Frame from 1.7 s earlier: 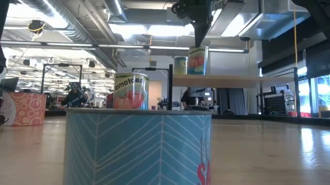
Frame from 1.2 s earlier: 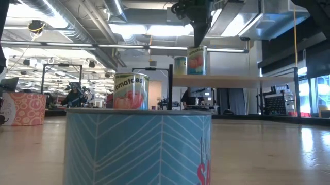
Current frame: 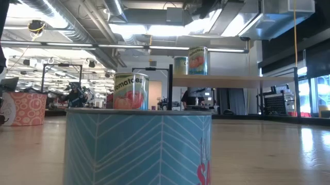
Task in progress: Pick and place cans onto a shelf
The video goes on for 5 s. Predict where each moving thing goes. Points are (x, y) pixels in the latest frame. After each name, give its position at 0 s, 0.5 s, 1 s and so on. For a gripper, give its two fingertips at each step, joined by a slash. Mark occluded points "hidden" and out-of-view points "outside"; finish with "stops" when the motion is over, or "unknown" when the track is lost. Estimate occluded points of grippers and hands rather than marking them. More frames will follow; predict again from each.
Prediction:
tomato can: (198, 61) (198, 61) (198, 61) (198, 61) (191, 61) (184, 62) stops
robot's left gripper: outside outside outside outside outside outside outside outside (106, 36)/(105, 34) (120, 35)/(116, 32) (118, 49)/(113, 48)
robot's right gripper: (201, 20)/(201, 20) (204, 23)/(204, 23) (225, 47)/(225, 47) (216, 63)/(216, 63) (202, 58)/(202, 58) (199, 51)/(199, 51) (200, 23)/(200, 23) outside outside outside outside

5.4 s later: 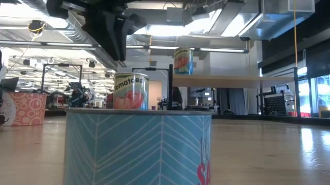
tomato can: (131, 101) (131, 101) (131, 101) (137, 101) (161, 87) (196, 63) (210, 89) (204, 97) (202, 100) (202, 103) (202, 103)
robot's left gripper: (122, 61)/(118, 61) (122, 67)/(117, 67) (122, 76)/(118, 76) (130, 79)/(127, 79) (140, 73)/(140, 73) (185, 33)/(185, 33) (203, 66)/(203, 66) (198, 73)/(198, 73) (196, 76)/(196, 76) (201, 76)/(200, 76) (196, 35)/(195, 35)

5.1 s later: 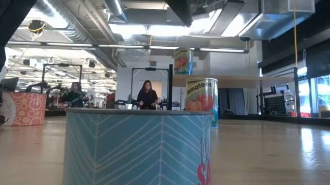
tomato can: (202, 103) (202, 103) (202, 103) (202, 103) (202, 103) (202, 103) (202, 103) (202, 103) (200, 103) (194, 103) (190, 96)
robot's left gripper: (188, 26)/(188, 25) outside outside outside outside outside stops
robot's right gripper: outside outside outside outside (206, 31)/(204, 34) (200, 59)/(200, 61) (203, 70)/(203, 72) (202, 71)/(203, 73) (200, 85)/(201, 87) (195, 90)/(196, 91) (190, 84)/(190, 84)

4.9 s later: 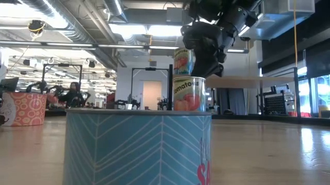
tomato can: (189, 102) (195, 70) (202, 37) (218, 21) (213, 35) (205, 47) (202, 59) (202, 65) stops
robot's right gripper: (191, 87)/(191, 87) (184, 57)/(184, 57) (188, 11)/(188, 11) (218, 7)/(218, 7) (217, 24)/(217, 24) (209, 34)/(209, 34) (206, 53)/(206, 53) (204, 59)/(204, 59) (205, 58)/(206, 59) (202, 46)/(203, 46) (205, 47)/(205, 47)

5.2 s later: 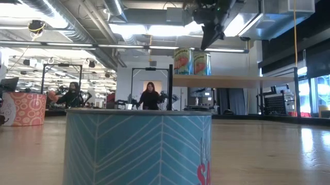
robot's right gripper: (201, 50)/(201, 50) (202, 54)/(202, 54) (203, 54)/(203, 54) (201, 54)/(201, 54) (202, 55)/(202, 55) (197, 51)/(197, 51) (200, 64)/(200, 64) (200, 68)/(200, 68) (199, 67)/(199, 67) (192, 41)/(192, 42) (195, 18)/(195, 18)

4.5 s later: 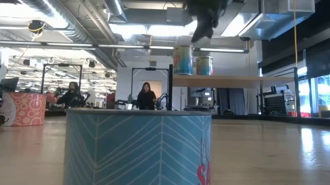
robot's right gripper: (192, 41)/(192, 42) (195, 18)/(195, 18) (195, 15)/(195, 15) (195, 7)/(195, 7) outside outside stops

